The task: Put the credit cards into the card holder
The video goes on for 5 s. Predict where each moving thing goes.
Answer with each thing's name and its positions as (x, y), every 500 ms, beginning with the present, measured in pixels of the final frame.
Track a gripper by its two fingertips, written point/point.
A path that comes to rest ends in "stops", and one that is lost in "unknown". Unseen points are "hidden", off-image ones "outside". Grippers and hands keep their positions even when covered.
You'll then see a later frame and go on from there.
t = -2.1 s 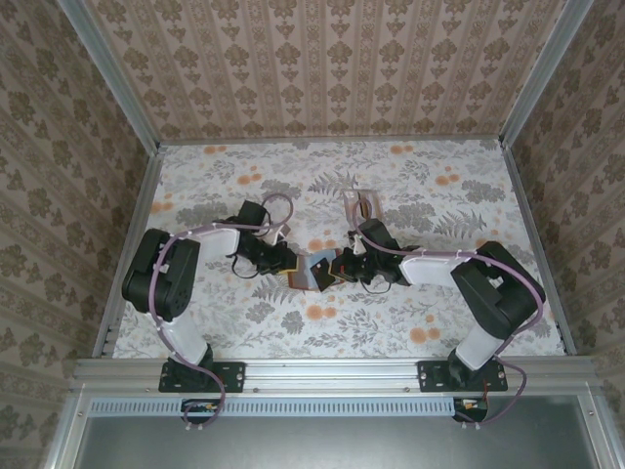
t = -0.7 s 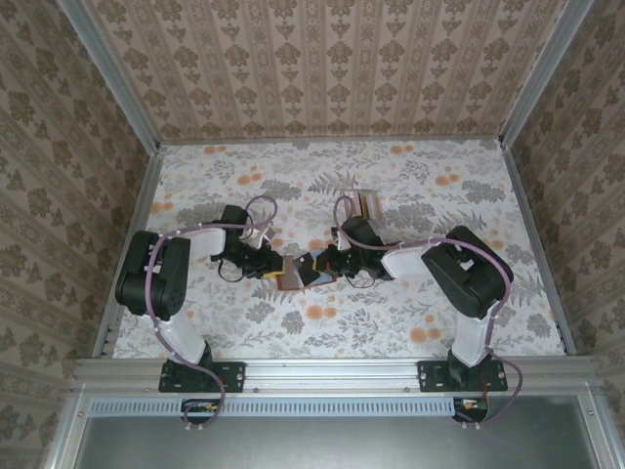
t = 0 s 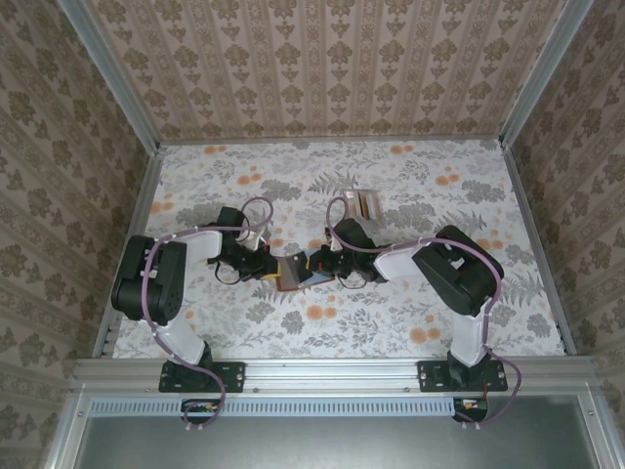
robot's right gripper: (308, 266)/(308, 267) (299, 269)/(301, 270) (299, 272)/(306, 274) (305, 276)/(307, 276) (303, 276)/(304, 276) (295, 275)/(297, 275) (298, 266)/(305, 266) (299, 274)/(303, 275) (292, 272)/(300, 272) (298, 274)/(309, 274) (293, 277)/(301, 277)

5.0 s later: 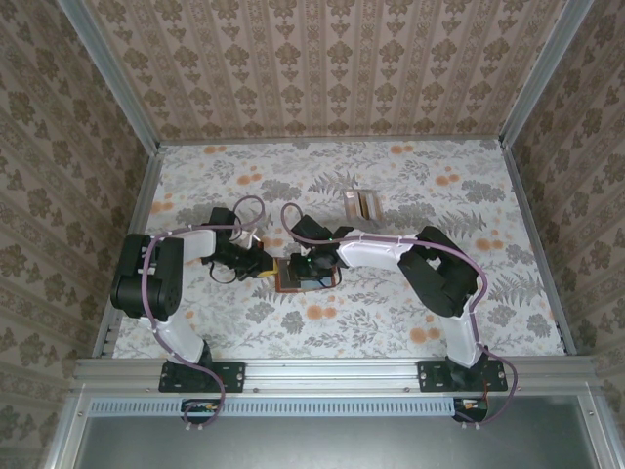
robot's right gripper: (293, 277)/(301, 277) (290, 277)/(299, 277) (317, 275)/(331, 275) (321, 281)/(333, 281) (323, 278)/(335, 278) (314, 276)/(326, 276) (304, 276)/(316, 276) (288, 273)/(294, 273) (292, 251)/(303, 251) (319, 265)/(332, 266) (306, 271)/(315, 272)

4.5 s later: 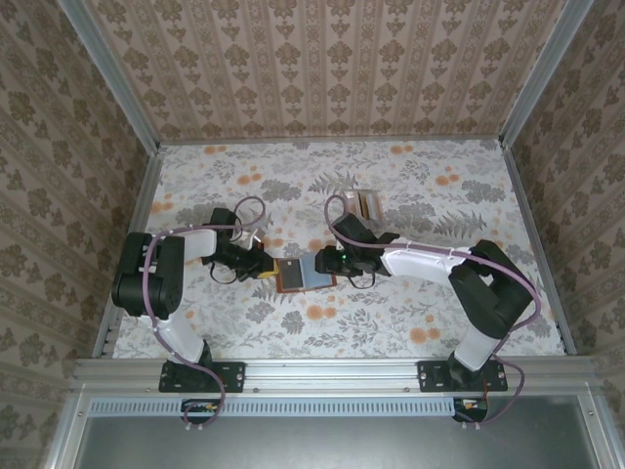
robot's right gripper: (318, 266)/(332, 267) (304, 271)/(313, 272) (286, 281)/(298, 281) (337, 220)/(356, 223) (349, 202)/(379, 201) (357, 199)/(386, 195) (359, 202)/(387, 199) (356, 206)/(385, 202) (361, 203)/(390, 198) (370, 200)/(398, 197) (370, 204)/(397, 203)

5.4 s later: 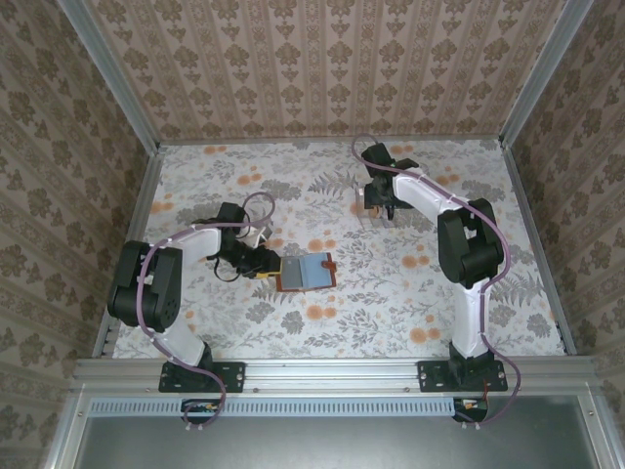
orange credit card with black stripe: (376, 203) (377, 203) hidden hidden hidden (323, 258) (317, 275) (311, 272) (310, 266) (307, 267) (302, 270)
clear plastic card tray: (374, 206) (378, 206) (381, 206) (386, 207) stops
robot's right gripper: (377, 202)/(404, 202) (381, 200)/(404, 200) (385, 199)/(394, 199) (388, 198)/(389, 198) (378, 196)/(378, 196) (324, 261)/(324, 261) (321, 276)/(321, 277) (317, 268)/(317, 268) (315, 261)/(316, 261) (312, 268)/(312, 269) (312, 265)/(312, 265)

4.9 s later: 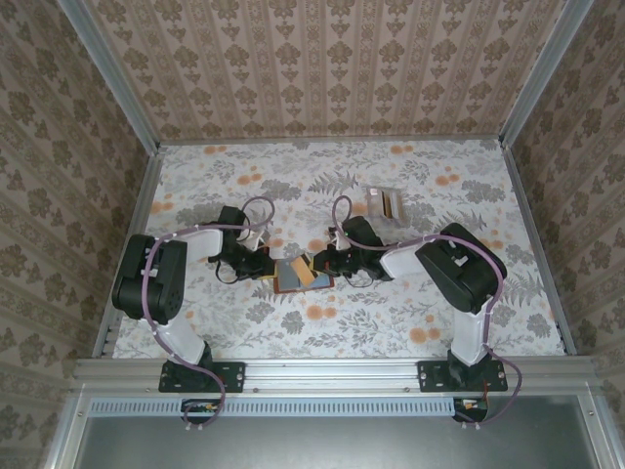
orange credit card with black stripe: (304, 270) (296, 269) (302, 275) (303, 277) (302, 277) (304, 278) (306, 277) (300, 276) (296, 276) stops
robot's right gripper: (312, 266)/(312, 266) (306, 266)/(306, 267) (296, 274)/(301, 276) (303, 276)/(311, 278) (309, 279)/(312, 280) (309, 276)/(309, 276) (315, 276)/(316, 276) (308, 274)/(309, 274) (302, 277)/(308, 278) (304, 278)/(310, 279) (297, 279)/(304, 279)

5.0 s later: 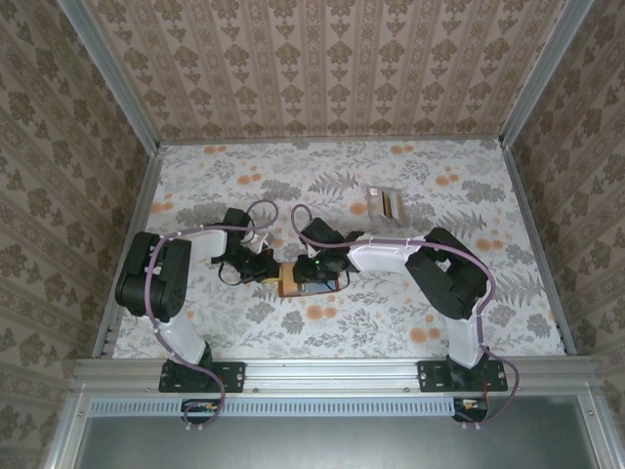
robot's right gripper: (296, 279)/(304, 279) (310, 272)/(320, 272) (324, 282)/(337, 282) (324, 284)/(329, 284) (318, 282)/(320, 282) (307, 276)/(316, 276) (309, 278)/(319, 278) (325, 269)/(336, 270) (319, 276)/(332, 276) stops

